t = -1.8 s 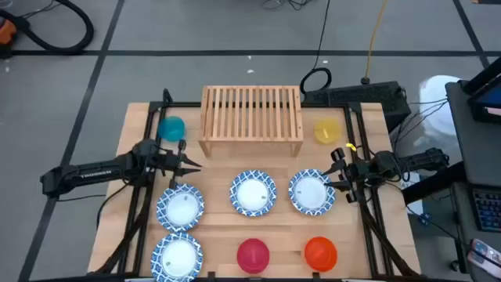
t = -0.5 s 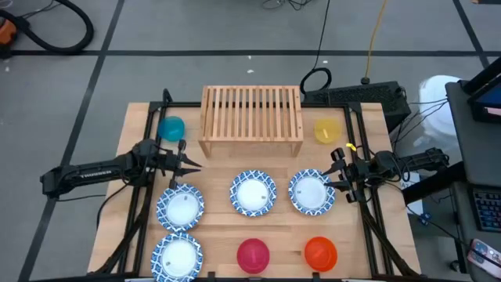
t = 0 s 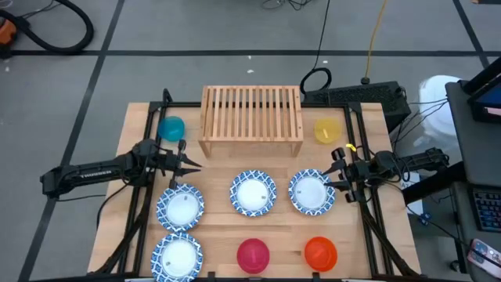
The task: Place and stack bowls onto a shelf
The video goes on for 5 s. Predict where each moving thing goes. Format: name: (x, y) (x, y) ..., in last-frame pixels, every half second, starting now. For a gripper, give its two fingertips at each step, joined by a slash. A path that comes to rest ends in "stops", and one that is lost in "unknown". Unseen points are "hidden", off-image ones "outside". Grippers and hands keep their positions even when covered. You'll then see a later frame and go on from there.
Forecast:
robot's right gripper: (322, 186)/(320, 177) (323, 185)/(321, 177) (326, 171)/(325, 162) (332, 166)/(330, 158) (328, 164)/(326, 156) (318, 172)/(317, 164) (327, 147)/(330, 140) (327, 139)/(330, 132) (323, 139)/(325, 132) (318, 138)/(322, 133) (320, 135)/(324, 130)

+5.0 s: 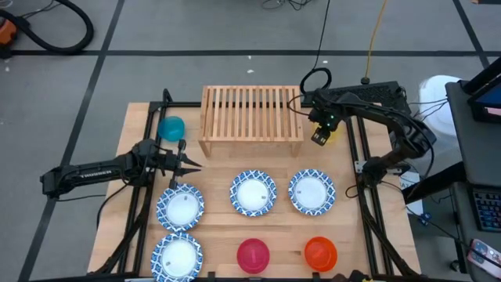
translucent yellow bowl: (327, 130) hidden hidden hidden hidden (297, 104) (290, 104) (279, 104) stops
robot's right gripper: (320, 135)/(324, 130) (318, 139)/(321, 135) (320, 135)/(320, 135) (329, 127)/(329, 127) (330, 116)/(330, 116) (309, 120)/(309, 120) (284, 120)/(284, 120) (281, 121)/(281, 121) (278, 119)/(277, 117) (275, 118)/(275, 113) (278, 108)/(277, 102)

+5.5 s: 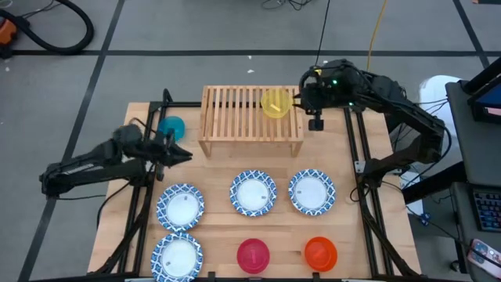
robot's left gripper: (192, 155)/(192, 158) (147, 128)/(144, 131) (154, 129)/(152, 132) (161, 126)/(161, 129) (168, 139)/(168, 141) (175, 144)/(176, 145) (192, 154)/(194, 157) (212, 179)/(212, 183) (229, 202)/(227, 207) (229, 205)/(227, 210) (234, 203)/(232, 207)
robot's right gripper: (293, 104)/(293, 99) (299, 106)/(299, 101) (299, 107)/(299, 101) (300, 107)/(300, 102) (300, 107)/(300, 102) (300, 107)/(300, 102) (300, 107)/(300, 102) (304, 105)/(304, 100) stops

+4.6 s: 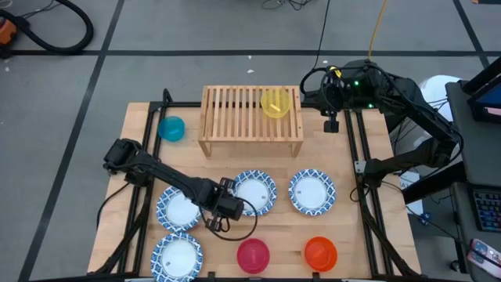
robot's left gripper: (230, 204)/(228, 209) (234, 204)/(232, 208) (233, 208)/(232, 210) (235, 202)/(234, 203) (234, 206)/(234, 207) (239, 206)/(239, 210) (238, 211)/(236, 216) stops

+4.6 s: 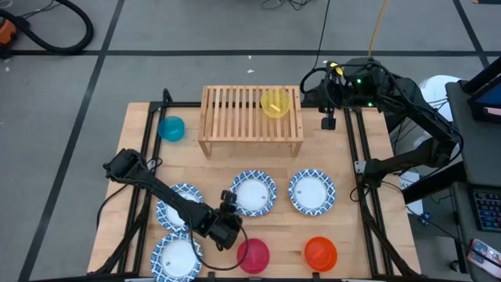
blue and white patterned bowl: (253, 193) (253, 192) (254, 192) (255, 191) (256, 190) (255, 189) (255, 187) (257, 185) (258, 184) (256, 179) (255, 175)
robot's left gripper: (238, 209)/(237, 215) (239, 210)/(238, 215) (238, 208)/(236, 213) (238, 208)/(236, 212) (240, 204)/(238, 209) (243, 200)/(241, 205) (243, 204)/(240, 208) (244, 200)/(241, 205) (245, 195)/(242, 199) (245, 191)/(245, 192) (244, 200)/(244, 200)

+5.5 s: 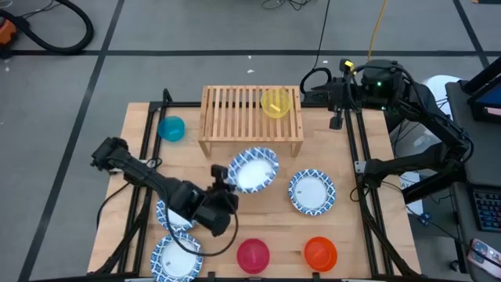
blue and white patterned bowl: (253, 170) (241, 131) (234, 109) (232, 104) stops
robot's left gripper: (237, 183)/(237, 184) (225, 142)/(225, 142) (221, 122)/(221, 122) (221, 115)/(221, 115) (220, 122)/(220, 123) (223, 124)/(223, 125) (222, 119)/(222, 121) stops
robot's right gripper: (310, 95)/(311, 89) (315, 91)/(316, 84) (325, 89)/(327, 83) stops

